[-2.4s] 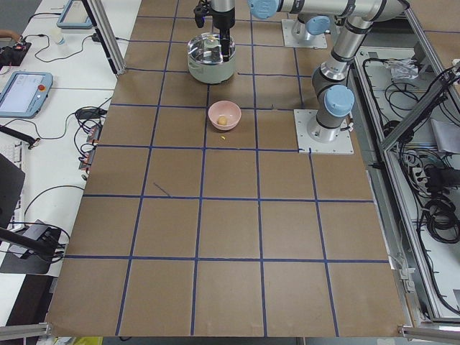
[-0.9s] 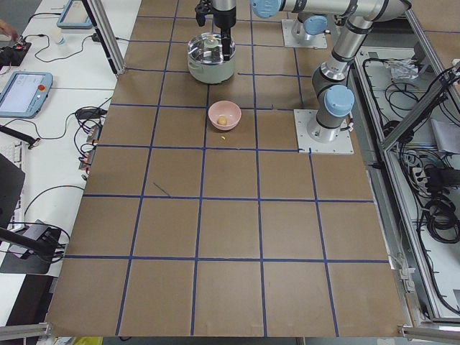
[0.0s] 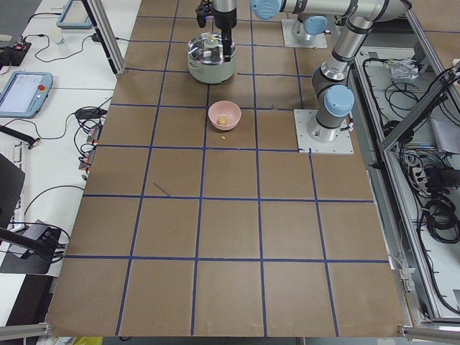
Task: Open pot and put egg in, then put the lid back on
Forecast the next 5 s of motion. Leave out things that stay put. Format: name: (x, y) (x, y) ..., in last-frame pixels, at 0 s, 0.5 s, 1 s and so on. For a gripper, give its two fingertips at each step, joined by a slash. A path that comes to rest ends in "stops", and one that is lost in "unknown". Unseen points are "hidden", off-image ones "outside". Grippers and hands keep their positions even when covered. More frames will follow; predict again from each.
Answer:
robot's left gripper: (228, 62)/(228, 47) (228, 62)/(228, 47) (228, 62)/(228, 47) (228, 62)/(228, 47) (227, 66)/(227, 52) (223, 79)/(224, 65) (221, 95)/(223, 82) (223, 107)/(224, 94) (224, 114)/(225, 101) (226, 119)/(227, 106) (225, 121)/(228, 107)

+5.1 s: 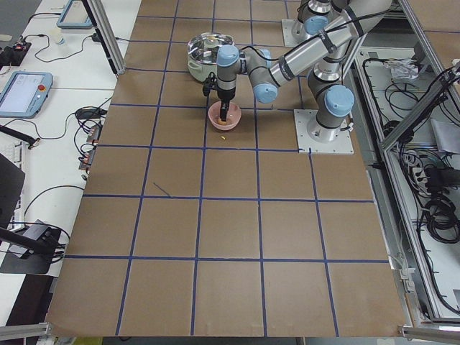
robot's left gripper: (224, 121)/(227, 107) (222, 123)/(228, 110) (220, 123)/(229, 112) (219, 123)/(230, 112) (217, 122)/(231, 114) (216, 123)/(232, 116) (216, 123)/(232, 116) (216, 123)/(230, 117) stops
robot's right gripper: outside outside outside outside outside outside outside outside outside (218, 19)/(219, 10) (216, 37)/(217, 27)

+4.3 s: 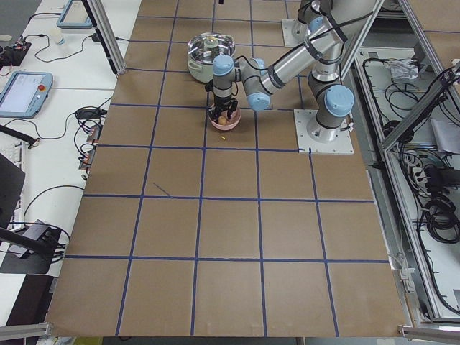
brown egg: (222, 120) (222, 120) (223, 120) (223, 120) (222, 119) (221, 114) (218, 104) (212, 88) (207, 71) (203, 57) (205, 53)
glass pot lid: (211, 47) (211, 47) (211, 47) (211, 47) (211, 47) (209, 41) (208, 33) (207, 22) (205, 11) (204, 3) (205, 2)
robot's left gripper: (217, 123)/(229, 118) (218, 123)/(228, 119) (219, 123)/(227, 119) (218, 122)/(226, 119) (218, 121)/(226, 117) (216, 116)/(224, 112) (215, 109)/(222, 104) (208, 91)/(215, 85) (205, 77)/(209, 70) (200, 60)/(202, 53) (204, 52)/(205, 45)
robot's right gripper: (220, 7)/outside (217, 31)/(218, 22) (214, 40)/(215, 30) (210, 45)/(211, 36) (210, 46)/(210, 39) (208, 41)/(209, 35) (206, 27)/(207, 22) (202, 7)/(204, 1) outside outside outside

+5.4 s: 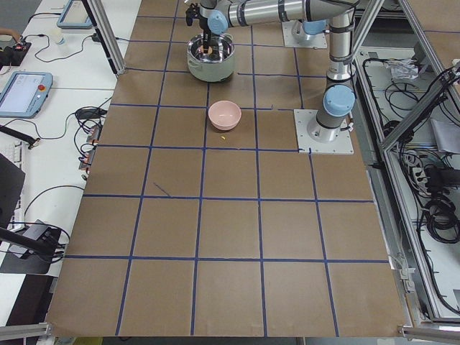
glass pot lid: (206, 1) (207, 1) (207, 1) (207, 1) (208, 3) (208, 5) (211, 18) (213, 32) (213, 42) (210, 44) (209, 44)
robot's left gripper: (206, 53)/(206, 47) (206, 56)/(207, 51) (206, 59)/(207, 53) (207, 59)/(207, 54) (203, 57)/(205, 46) (201, 59)/(201, 47) (212, 63)/(212, 50) (222, 59)/(221, 46) (223, 57)/(222, 44) stops
robot's right gripper: outside outside outside outside outside outside (208, 11)/(210, 6) (211, 33)/(213, 27) (211, 38)/(212, 32) (208, 40)/(210, 34) (208, 41)/(209, 35)

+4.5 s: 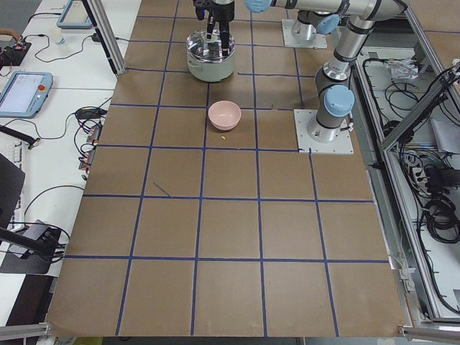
robot's right gripper: (208, 40)/(210, 34) (208, 41)/(209, 35) (208, 41)/(209, 35) (207, 40)/(209, 35) (208, 41)/(209, 35) (208, 41)/(209, 35) (208, 41)/(210, 35) (208, 41)/(210, 34) (207, 40)/(209, 33) (202, 27)/(205, 20) (205, 7)/outside

